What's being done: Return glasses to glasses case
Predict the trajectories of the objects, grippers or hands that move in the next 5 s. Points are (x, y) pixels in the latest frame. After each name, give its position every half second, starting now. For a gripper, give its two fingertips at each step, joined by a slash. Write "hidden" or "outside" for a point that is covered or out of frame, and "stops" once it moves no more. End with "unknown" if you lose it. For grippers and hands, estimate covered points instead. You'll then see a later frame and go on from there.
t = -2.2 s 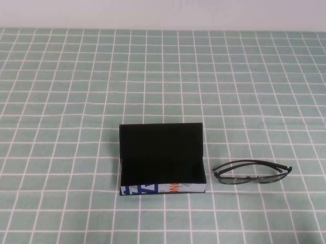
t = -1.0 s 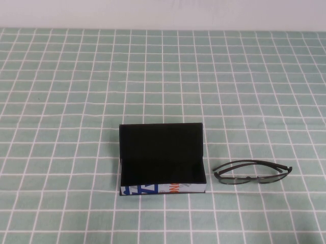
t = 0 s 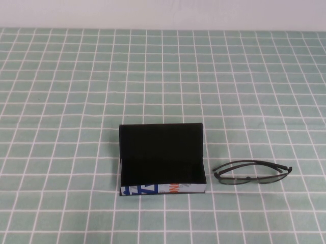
robot's right gripper: outside outside outside outside (274, 114)/(274, 114) (248, 128)/(249, 122) (255, 173)/(258, 153) (241, 178)/(241, 153) (243, 178)/(245, 150) (243, 186)/(244, 159) (253, 183)/(255, 158)

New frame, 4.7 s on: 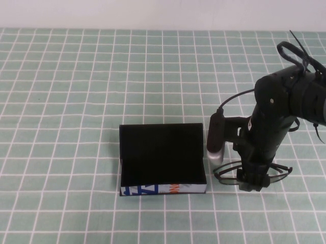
black-framed glasses: (253, 172) (253, 172) (254, 173) (254, 173) (254, 174) (255, 164) (256, 154) (256, 154) (256, 154) (259, 146) (239, 128)
robot's right gripper: (245, 186)/(246, 160) (251, 182)/(253, 160) (251, 180)/(253, 165) (251, 180)/(253, 165) (251, 179)/(253, 164) (245, 168)/(247, 154) (257, 153)/(261, 139) (256, 156)/(261, 142) (257, 153)/(258, 150) (260, 148)/(261, 144) (247, 125)/(248, 121)

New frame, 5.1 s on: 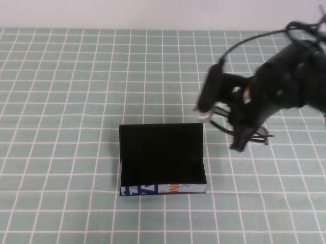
black-framed glasses: (234, 124) hidden hidden hidden hidden (162, 174) (162, 174) (162, 174) (162, 174) (162, 174) (164, 180)
robot's left gripper: outside outside outside outside outside outside outside outside outside outside (96, 160)/(96, 160)
robot's right gripper: (235, 123)/(236, 119) (179, 131)/(180, 126) (166, 149)/(166, 145) (163, 154)/(163, 149) (162, 159)/(163, 144) (165, 167)/(168, 152) (167, 140)/(167, 139) (167, 111)/(167, 111) (211, 53)/(212, 53) (229, 73)/(229, 73) (186, 105)/(186, 105)

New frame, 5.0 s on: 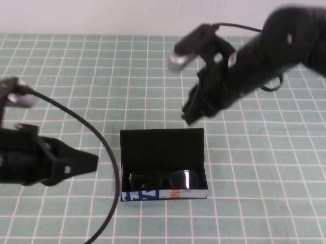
black-framed glasses: (164, 180) (164, 180) (164, 180) (164, 180) (163, 181) (160, 181) (158, 179) (158, 178) (157, 175) (156, 173) (157, 177)
black glasses case with printed side: (164, 164) (164, 164) (164, 164) (164, 164) (163, 165) (160, 165) (159, 163) (158, 163) (157, 160) (157, 157) (158, 161)
robot's left gripper: (96, 160)/(96, 160) (146, 181)/(146, 181) (154, 195)/(154, 195) (152, 192)/(152, 192) (152, 191)/(152, 191) (152, 192)/(152, 192) (151, 190)/(151, 190) stops
robot's right gripper: (186, 105)/(186, 105) (167, 110)/(167, 110) (169, 100)/(169, 100) (170, 123)/(170, 123) (169, 122)/(169, 122) (164, 124)/(164, 124) (162, 101)/(162, 101) (164, 123)/(164, 123) (158, 122)/(158, 122) (150, 129)/(150, 129) (178, 121)/(178, 121)

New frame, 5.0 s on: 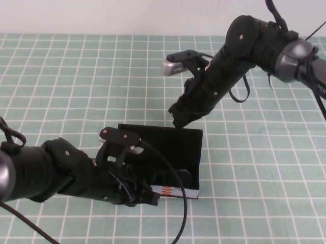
black-framed glasses: (157, 177) (157, 177) (156, 172) (154, 173) (152, 175) (150, 175) hidden hidden hidden hidden hidden
black glasses case with printed side: (158, 161) (158, 162) (157, 158) (154, 159) (152, 160) (150, 161) (148, 165) (147, 168) stops
robot's left gripper: (150, 188)/(150, 188) (149, 187)/(149, 187) (149, 187)/(149, 187) (149, 187)/(149, 187) (149, 187)/(149, 187) (149, 187)/(149, 187) (149, 187)/(149, 187) (149, 187)/(149, 187) (154, 172)/(154, 172) (20, 109)/(20, 109) (17, 151)/(17, 151)
robot's right gripper: (178, 121)/(178, 121) (168, 117)/(168, 117) (162, 123)/(162, 123) (171, 123)/(171, 123) (162, 124)/(162, 124) (162, 119)/(162, 119) (163, 139)/(163, 139) (158, 177)/(158, 177) (168, 113)/(168, 113) (291, 31)/(291, 31) outside

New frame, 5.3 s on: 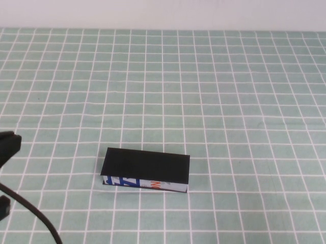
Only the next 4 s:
robot's left gripper: (17, 142)/(17, 142) (16, 139)/(16, 139) (17, 140)/(17, 140) outside outside stops
robot's right gripper: outside (325, 243)/(325, 243) outside outside outside outside outside outside outside

